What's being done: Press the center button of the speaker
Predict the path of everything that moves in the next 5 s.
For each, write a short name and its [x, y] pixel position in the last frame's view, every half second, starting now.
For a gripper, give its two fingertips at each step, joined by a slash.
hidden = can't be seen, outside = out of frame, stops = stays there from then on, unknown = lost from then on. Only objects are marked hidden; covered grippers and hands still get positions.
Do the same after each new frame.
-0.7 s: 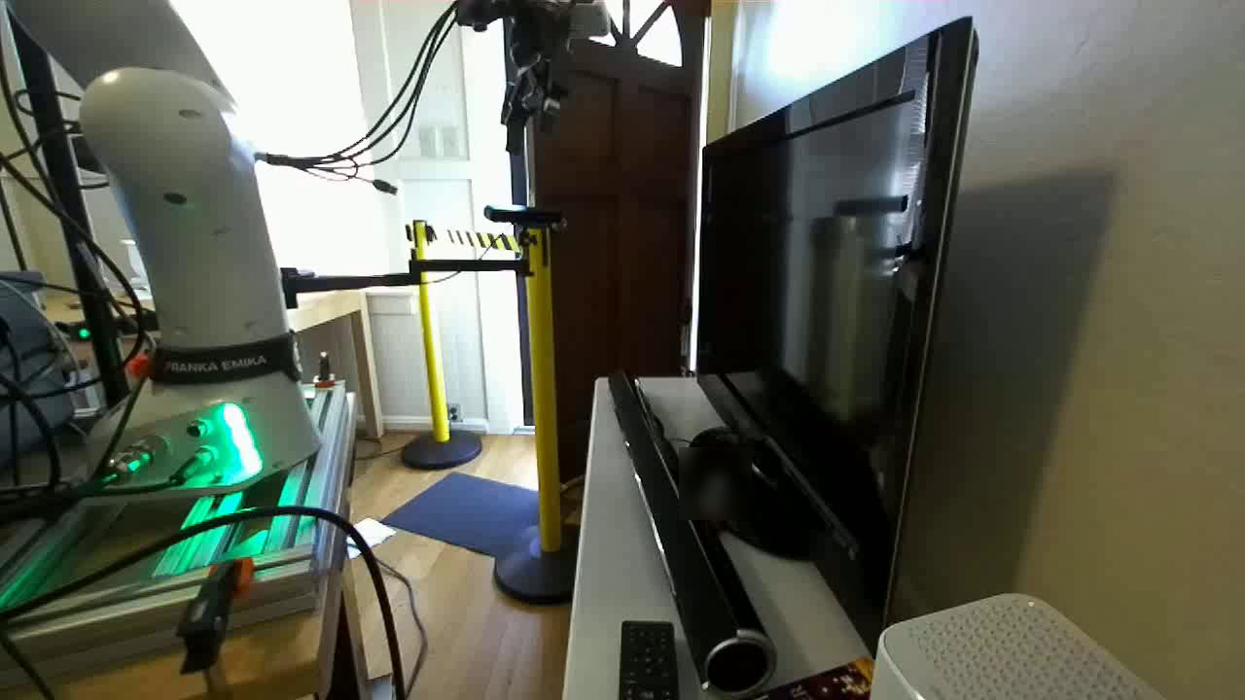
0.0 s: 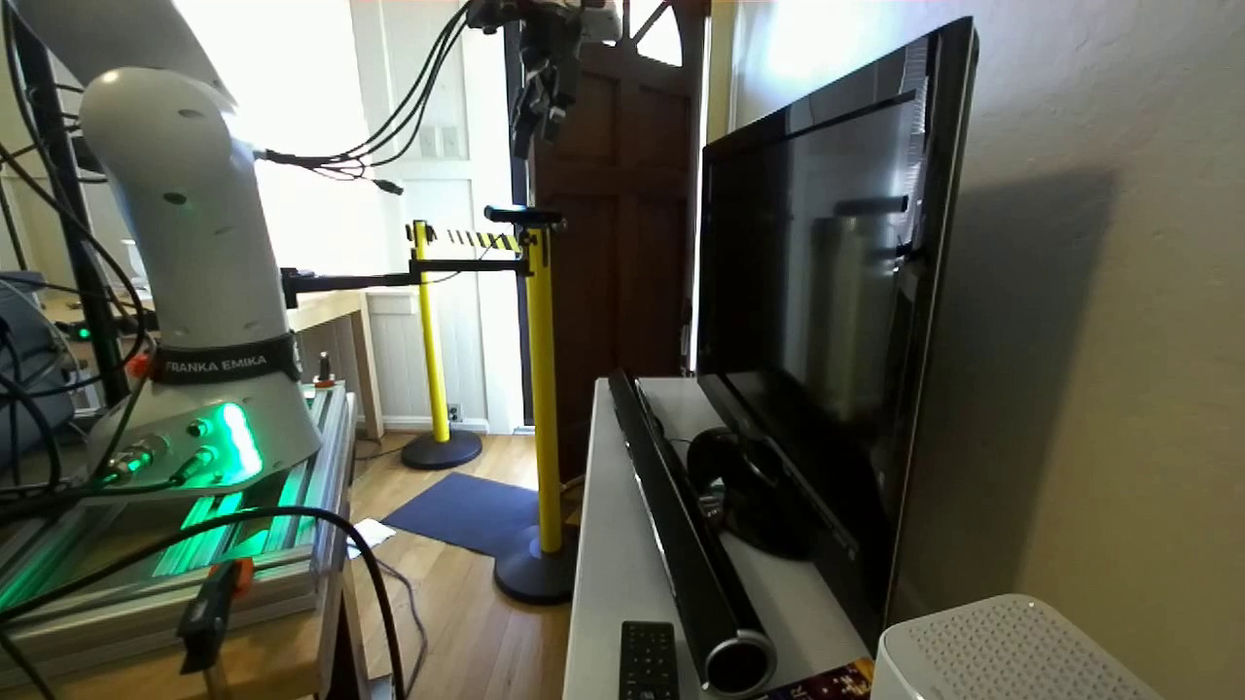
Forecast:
gripper: [551, 140]/[524, 157] [580, 222]/[569, 219] [624, 303]/[622, 301] [622, 327]/[622, 327] [642, 358]/[642, 357] [659, 389]/[659, 389] [672, 409]/[672, 409] [673, 411]/[673, 411] [667, 423]/[667, 423] [673, 433]/[673, 433] [679, 440]/[679, 439]

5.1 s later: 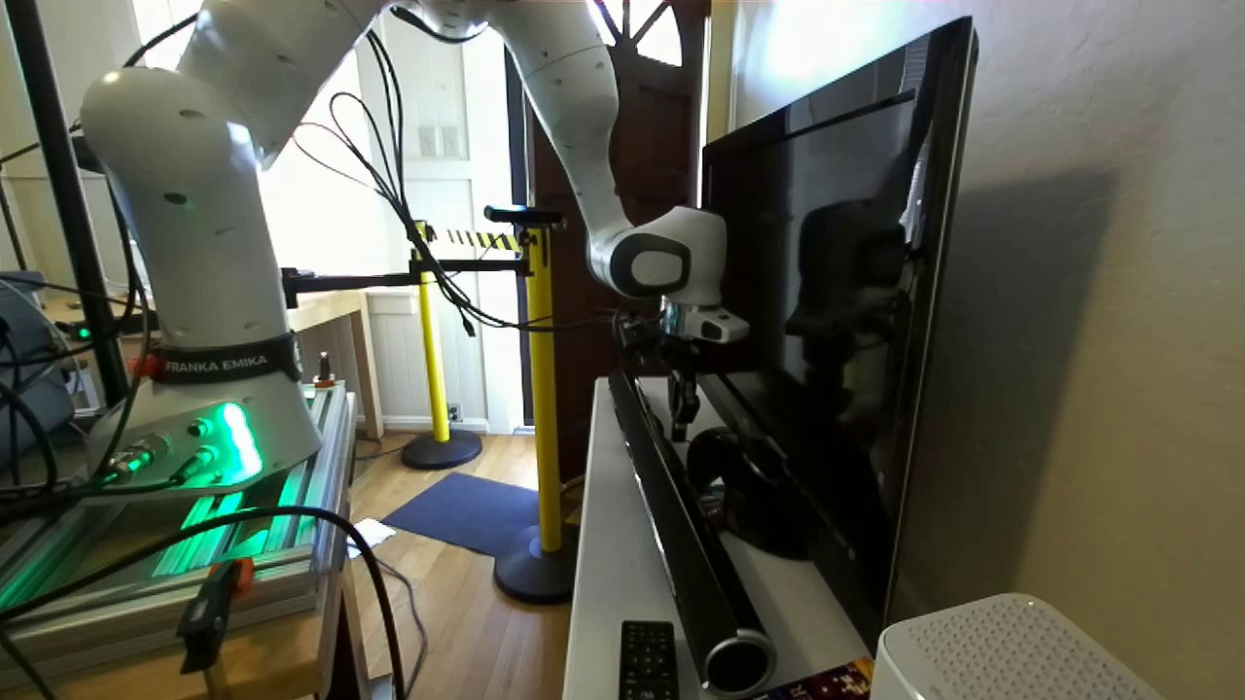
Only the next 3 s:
gripper: [679, 441]/[679, 440] [678, 442]/[678, 441] [677, 443]/[677, 443] [685, 441]/[685, 441] [688, 428]/[688, 427] [637, 410]/[635, 403] [611, 358]/[612, 349]

